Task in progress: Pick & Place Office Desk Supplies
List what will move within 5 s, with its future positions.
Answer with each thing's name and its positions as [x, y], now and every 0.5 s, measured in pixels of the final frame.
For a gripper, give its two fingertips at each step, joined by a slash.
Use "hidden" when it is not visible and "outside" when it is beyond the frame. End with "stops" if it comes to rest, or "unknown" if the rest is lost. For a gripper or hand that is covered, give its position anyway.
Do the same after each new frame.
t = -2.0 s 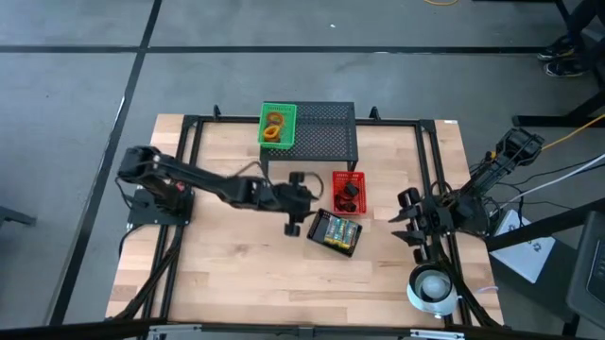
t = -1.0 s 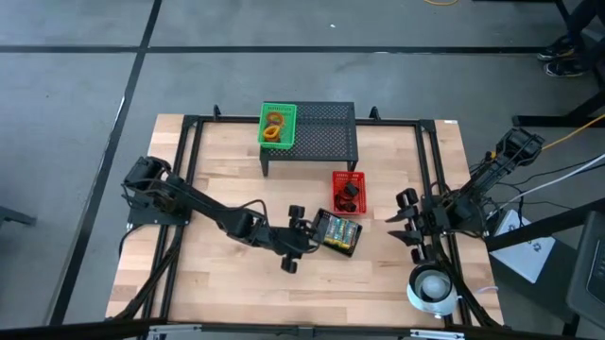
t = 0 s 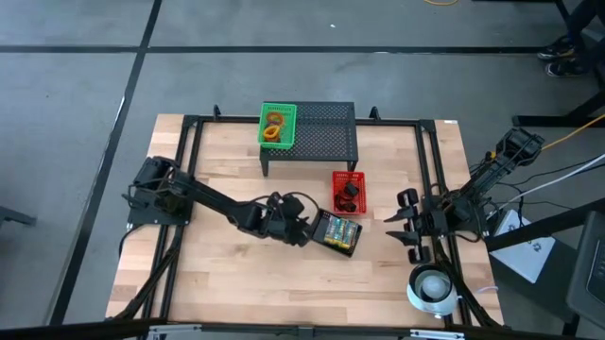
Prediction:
red basket with black items: [349, 193] [349, 193] [349, 193] [349, 193] [349, 193] [349, 193] [349, 193] [351, 193] [350, 198] [348, 178] [350, 141]
robot's left gripper: [302, 213]/[308, 221] [305, 213]/[311, 222] [307, 220]/[312, 231] [308, 225]/[312, 236] [308, 227]/[312, 238] [308, 231]/[311, 242] [308, 234]/[311, 245] [306, 238]/[308, 249] stops
robot's right gripper: [387, 232]/[385, 222] [385, 229]/[384, 219] [388, 177]/[394, 171] [376, 181]/[383, 174] [341, 192]/[345, 182] [365, 188]/[372, 183] [360, 190]/[368, 187] [360, 191]/[364, 190] [357, 190]/[357, 190] [357, 180]/[358, 180] [365, 126]/[366, 126]

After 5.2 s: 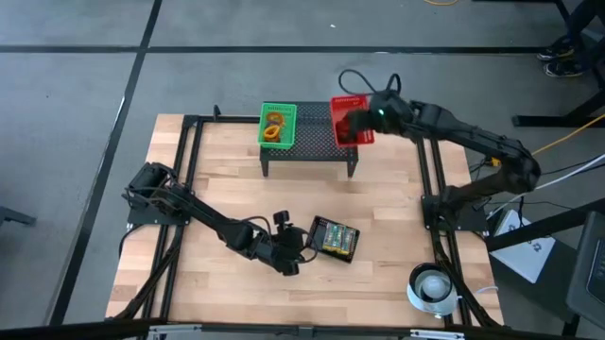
red basket with black items: [352, 121] [335, 120] [321, 119] [318, 122] [316, 123] stops
robot's right gripper: [364, 117]/[364, 117] [340, 116]/[341, 116] [334, 116]/[334, 116] [330, 119]/[331, 120] [327, 120]/[327, 120] [327, 120]/[327, 120] [327, 120]/[327, 120] [325, 120]/[325, 120] [328, 119]/[329, 119] [325, 116]/[327, 117] [319, 114]/[327, 115]

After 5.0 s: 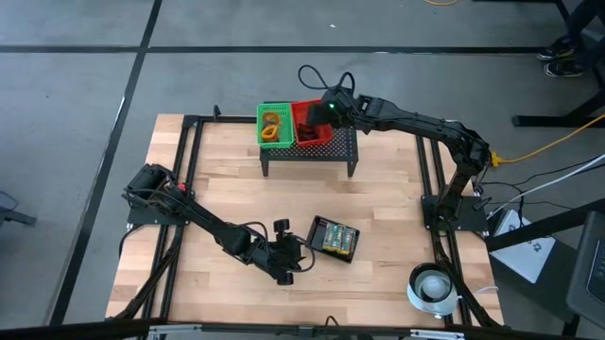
robot's left gripper: [303, 248]/[304, 260] [303, 248]/[304, 260] [303, 248]/[304, 260] [302, 250]/[303, 262] [302, 251]/[303, 263] [302, 251]/[303, 263] [302, 251]/[303, 263] [309, 246]/[310, 257] [306, 247]/[306, 259] [278, 236]/[277, 248] [263, 224]/[262, 236]
robot's right gripper: [319, 114]/[327, 115] [324, 112]/[334, 113] [338, 109]/[338, 109] [340, 120]/[340, 120] [333, 124]/[333, 124] [327, 128]/[327, 128] [331, 127]/[331, 127] [379, 109]/[379, 109] [383, 129]/[383, 129] [352, 173]/[352, 173] [350, 200]/[350, 200]

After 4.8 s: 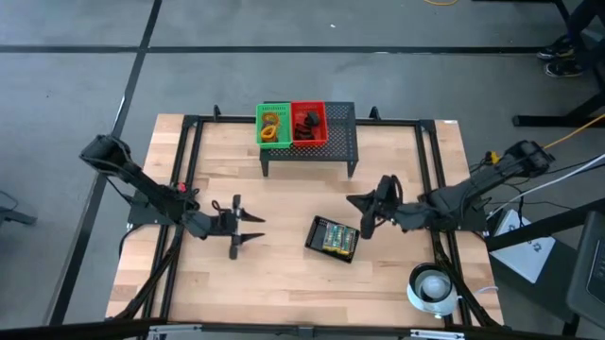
black basket with battery pack: [333, 239] [333, 239] [333, 239] [333, 239] [333, 239] [333, 239] [334, 240] [335, 243] [325, 241] [314, 224] [310, 175]
robot's right gripper: [347, 197]/[347, 197] [347, 214]/[348, 213] [353, 212]/[354, 211] [357, 209]/[361, 203] [355, 217]/[359, 211] [355, 228]/[358, 221] [350, 231]/[353, 225] [348, 239]/[350, 233] [336, 227]/[336, 227] [329, 219]/[329, 219] [330, 170]/[330, 169]

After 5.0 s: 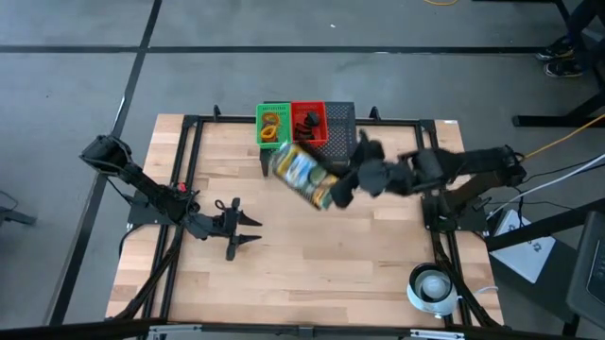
black basket with battery pack: [310, 175] [329, 122] [354, 103] [351, 110] [351, 113] [348, 116] [342, 121] stops
robot's left gripper: [262, 228]/[261, 239] [261, 233]/[260, 244] [261, 236]/[258, 247] [258, 248]/[253, 258] stops
robot's right gripper: [330, 170]/[330, 169] [354, 124]/[354, 124] [373, 111]/[373, 111] [365, 123]/[365, 123] [365, 124]/[365, 124] [362, 129]/[362, 129] stops

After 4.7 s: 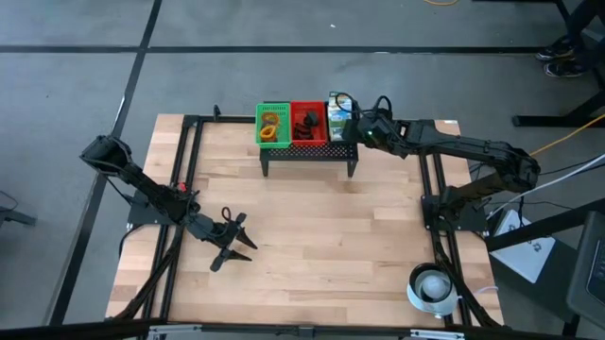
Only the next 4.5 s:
robot's left gripper: [256, 252]/[250, 262] [256, 252]/[250, 262] [255, 252]/[250, 262] [255, 251]/[250, 262] [255, 251]/[250, 262] [255, 251]/[250, 262] [254, 246]/[249, 258] [247, 213]/[243, 224] [242, 222]/[236, 233] [242, 218]/[236, 229]
robot's right gripper: [357, 131]/[357, 131] [359, 131]/[360, 131] [358, 132]/[358, 132] [356, 133]/[356, 133] [352, 132]/[360, 134] [352, 118]/[363, 120] [362, 128]/[373, 122] [385, 170]/[393, 156] [385, 214]/[384, 196] [408, 242]/[400, 226]

